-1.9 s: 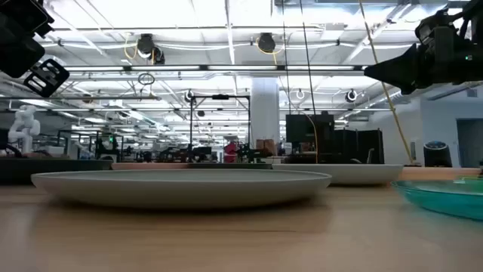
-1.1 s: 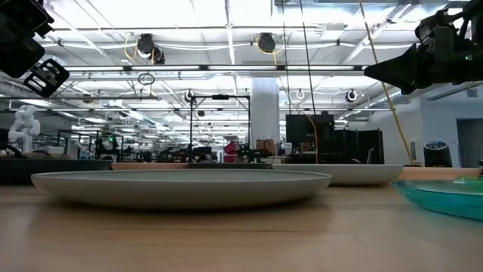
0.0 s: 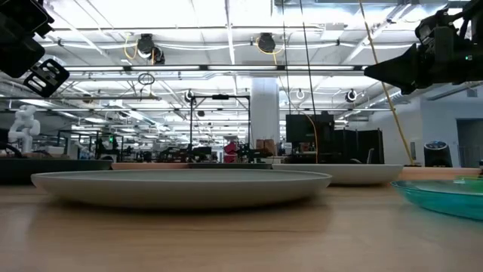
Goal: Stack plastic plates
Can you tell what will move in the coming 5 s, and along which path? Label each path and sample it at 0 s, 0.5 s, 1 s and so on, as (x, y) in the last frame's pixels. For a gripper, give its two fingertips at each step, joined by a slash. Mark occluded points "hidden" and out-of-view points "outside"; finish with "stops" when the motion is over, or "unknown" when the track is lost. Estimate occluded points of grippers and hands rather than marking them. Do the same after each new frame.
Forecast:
robot's left gripper: (20, 51)/(6, 40) (21, 50)/(6, 41) outside outside outside (170, 2)/outside (183, 44)/(185, 37) (161, 116)/(164, 113) (145, 129)/(148, 129) (145, 140)/(147, 140) (151, 139)/(152, 139)
robot's right gripper: (367, 78)/(367, 79) (367, 78)/(367, 79) (367, 77)/(367, 78) (370, 33)/(369, 35) (349, 36)/(349, 37) (346, 45)/(346, 46) stops

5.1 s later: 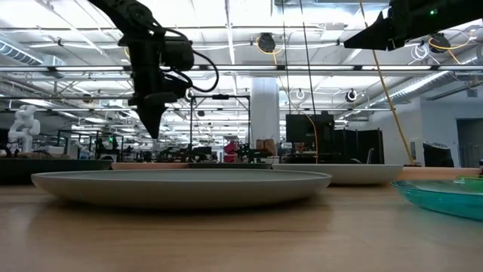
pink plate: (152, 168) (152, 168) (152, 168) (152, 168) (152, 168) (152, 168) (151, 168) (153, 158) (158, 131) (166, 109) (180, 113)
robot's left gripper: (155, 138)/(156, 139) (159, 137)/(161, 139) (168, 136)/(167, 137) (160, 153)/(158, 156) (154, 164)/(154, 168) (154, 164)/(155, 167) (150, 177)/(150, 180) (150, 172)/(150, 173) (160, 131)/(160, 131) (170, 97)/(170, 97) (174, 82)/(173, 82)

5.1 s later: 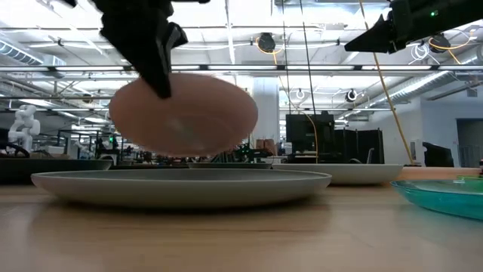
pink plate: (183, 115) (182, 125) (188, 126) (182, 146) (176, 166) (181, 168) stops
robot's left gripper: (166, 98)/(165, 98) (162, 103)/(160, 102) (172, 99)/(170, 98) (172, 100)/(167, 96) (193, 102)/(186, 100) (208, 137)/(205, 139) (204, 135)/(202, 136) (195, 96)/(193, 98) (220, 108)/(220, 109) (229, 136)/(229, 137) (229, 149)/(229, 150)

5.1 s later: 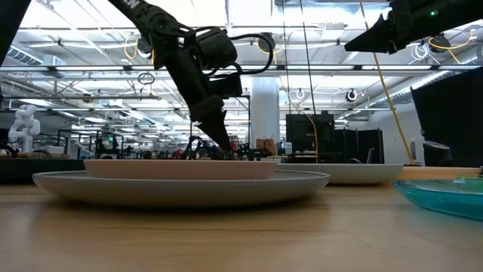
pink plate: (180, 171) (180, 171) (180, 171) (180, 171) (180, 171) (180, 171) (182, 167) (188, 155) (187, 171) (193, 170) (193, 170)
small dark green plate: (229, 168) (229, 168) (229, 168) (229, 168) (228, 128) (219, 115) (197, 112) (187, 120) (190, 132) (195, 153) (194, 164)
robot's left gripper: (228, 149)/(229, 150) (225, 162)/(225, 166) (223, 174)/(223, 179) (224, 171)/(224, 171) (232, 116)/(232, 116) (212, 94)/(212, 94) (177, 84)/(176, 83) (169, 90)/(166, 89) (170, 97)/(161, 94) (158, 107)/(149, 105) (170, 100)/(161, 100)
robot's right gripper: (347, 48)/(347, 48) (347, 48)/(347, 49) (347, 50)/(348, 51) (347, 50)/(348, 51) (347, 50)/(348, 51) (347, 51)/(348, 52) (347, 51)/(348, 52) (351, 66)/(352, 67) (348, 91)/(349, 92) (341, 108)/(342, 110) (328, 106)/(329, 108)

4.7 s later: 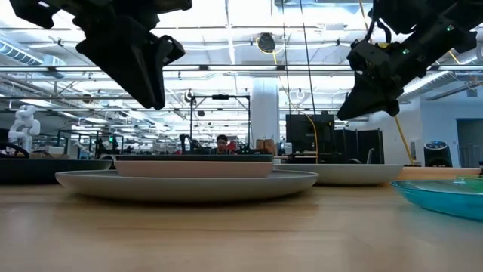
robot's left gripper: (158, 106)/(149, 105) (180, 82)/(172, 81) (203, 73)/(198, 73) (204, 90)/(202, 91) (211, 68)/(212, 68) (212, 68)/(212, 67) (210, 70)/(211, 69) (209, 71)/(210, 71) (209, 72)/(210, 71) (207, 73)/(208, 73) (206, 75)/(207, 74)
robot's right gripper: (340, 111)/(341, 113) (317, 100)/(318, 103) (295, 84)/(296, 87) (289, 92)/(292, 94) (341, 113)/(344, 113) (358, 132)/(363, 131) (364, 136)/(376, 133) (354, 135)/(366, 132) (346, 136)/(357, 133) (327, 135)/(335, 133) (321, 134)/(330, 132)

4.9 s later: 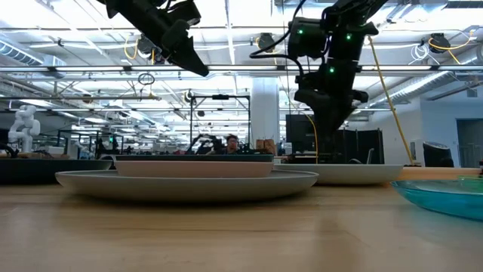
orange plate: (426, 175) (426, 175) (426, 175) (426, 175) (419, 174) (377, 156) (324, 127) (260, 109) (233, 130) (205, 152) (194, 160)
robot's left gripper: (206, 75)/(207, 74) (206, 75)/(207, 74) (204, 77)/(205, 77) (204, 77)/(205, 77) (205, 76)/(205, 76) (205, 75)/(206, 75) (198, 60)/(198, 59) (152, 39)/(152, 36) (134, 31)/(135, 27) (133, 35)/(135, 30) (129, 79)/(133, 75)
robot's right gripper: (323, 134)/(331, 133) (341, 137)/(352, 135) (356, 137)/(370, 133) (352, 162)/(367, 161) (358, 169)/(366, 169) (345, 161)/(346, 161) (300, 114)/(300, 114) (246, 90)/(246, 90) (223, 107)/(223, 107) (231, 109)/(226, 109) (280, 103)/(272, 100)

